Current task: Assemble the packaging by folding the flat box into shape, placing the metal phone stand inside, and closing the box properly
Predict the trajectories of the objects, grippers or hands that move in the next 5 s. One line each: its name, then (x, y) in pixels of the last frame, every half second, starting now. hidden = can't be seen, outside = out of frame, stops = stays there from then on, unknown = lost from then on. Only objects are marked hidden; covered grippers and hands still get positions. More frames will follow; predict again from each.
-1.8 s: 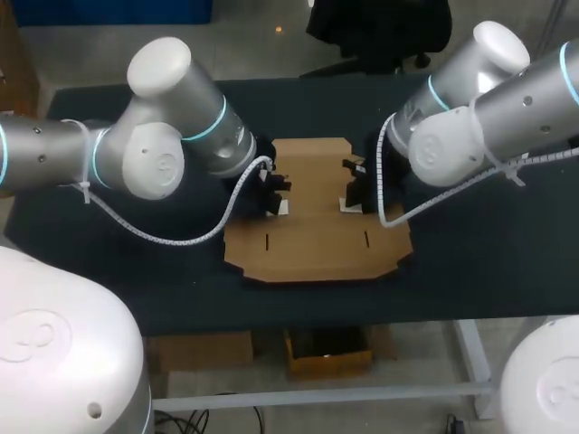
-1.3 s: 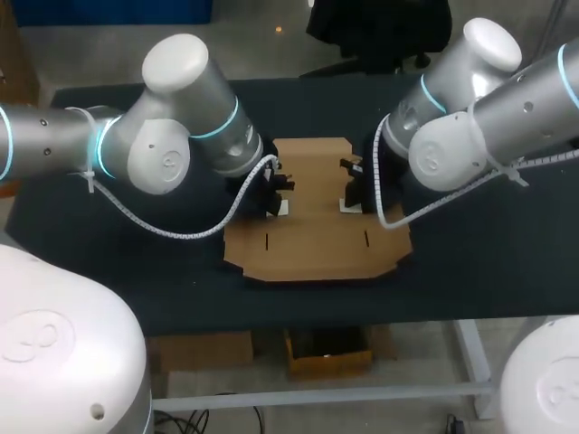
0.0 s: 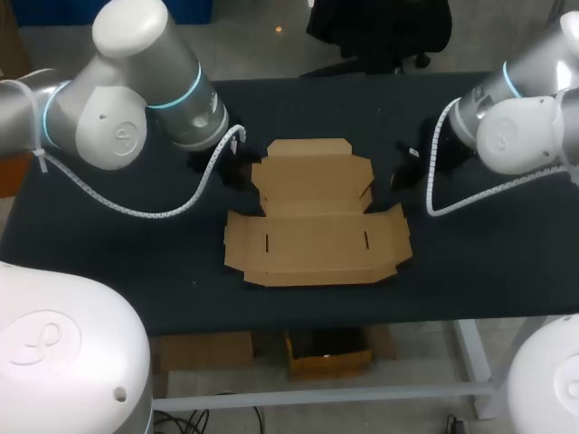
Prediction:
robot's left gripper: (241, 183) (222, 180) (209, 183) (201, 198) (194, 218) (188, 233) (186, 234) (188, 241) (195, 262) (201, 275) (205, 277)
robot's right gripper: (396, 185) (418, 185) (428, 188) (436, 200) (446, 216) (450, 231) (451, 231) (447, 232) (443, 248) (442, 264) (431, 265)

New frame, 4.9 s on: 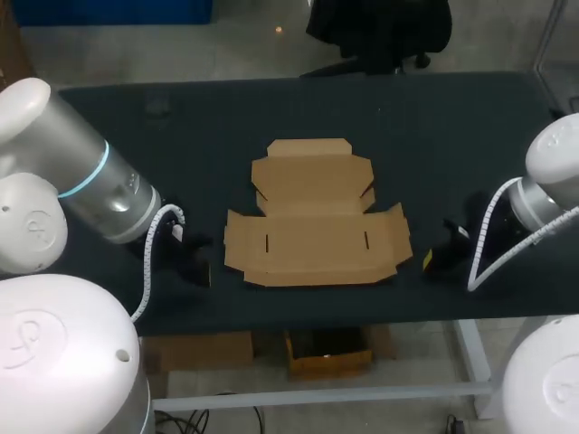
robot's left gripper: (203, 277) (210, 278) (213, 277) (218, 278) (224, 279) (227, 279) (228, 279) (232, 278) (233, 279) (236, 276) (241, 275)
robot's right gripper: (434, 266) (424, 264) (423, 268) (417, 270) (410, 271) (403, 269) (397, 267) (399, 267) (400, 272) (396, 270) (395, 268)

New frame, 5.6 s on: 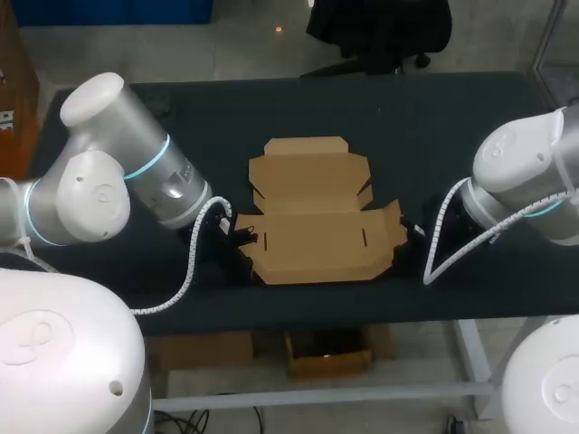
robot's left gripper: (246, 274) (253, 274) (258, 272) (264, 271) (268, 272) (272, 273) (276, 273) (279, 277) (279, 281) (277, 279) (263, 265)
robot's right gripper: (396, 268) (397, 265) (391, 265) (384, 262) (380, 263) (378, 267) (375, 270) (373, 273) (372, 277) (373, 278) (396, 263)

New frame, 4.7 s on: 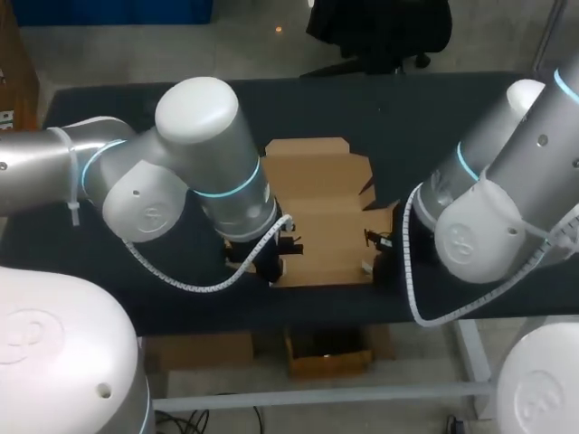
robot's left gripper: (273, 273) (255, 259) (232, 242) (220, 229) (213, 213) (198, 192) (198, 187) (208, 180) (209, 167) (206, 161) (205, 160)
robot's right gripper: (381, 277) (402, 254) (426, 237) (441, 222) (453, 203) (450, 184) (445, 180) (438, 172) (420, 163) (399, 163) (392, 168)

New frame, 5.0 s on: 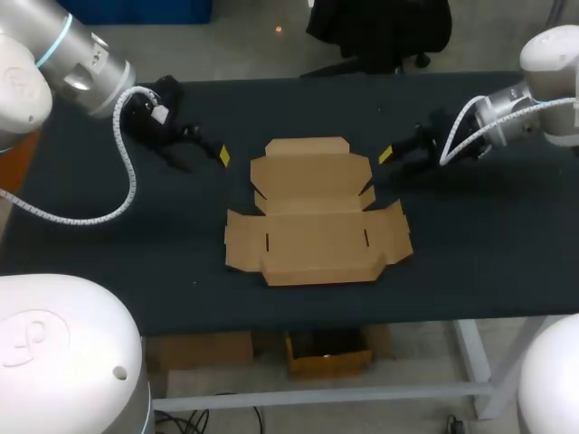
flat brown cardboard box: (317, 215) (317, 215) (317, 215) (317, 215) (317, 215) (318, 208) (319, 200) (321, 196) (320, 194) (322, 188) (321, 184)
robot's left gripper: (205, 160) (202, 162) (200, 163) (198, 164) (195, 166) (195, 165) (204, 158) (219, 150) (222, 150) (228, 140) (232, 133)
robot's right gripper: (392, 168) (389, 170) (381, 174) (371, 171) (362, 173) (362, 169) (370, 159) (377, 153) (376, 154) (376, 143) (376, 138)

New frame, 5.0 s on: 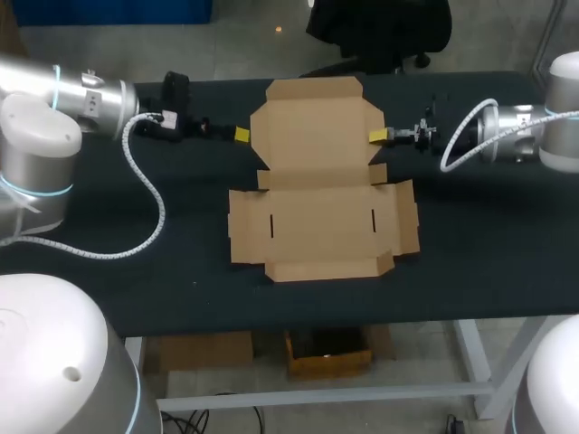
flat brown cardboard box: (321, 184) (319, 179) (317, 172) (314, 170) (313, 169) (313, 168) (313, 168) (313, 168) (313, 167) (312, 164) (311, 162)
robot's left gripper: (232, 133) (249, 129) (269, 127) (276, 128) (279, 127) stops
robot's right gripper: (376, 138) (376, 134) (373, 128) (370, 126) stops

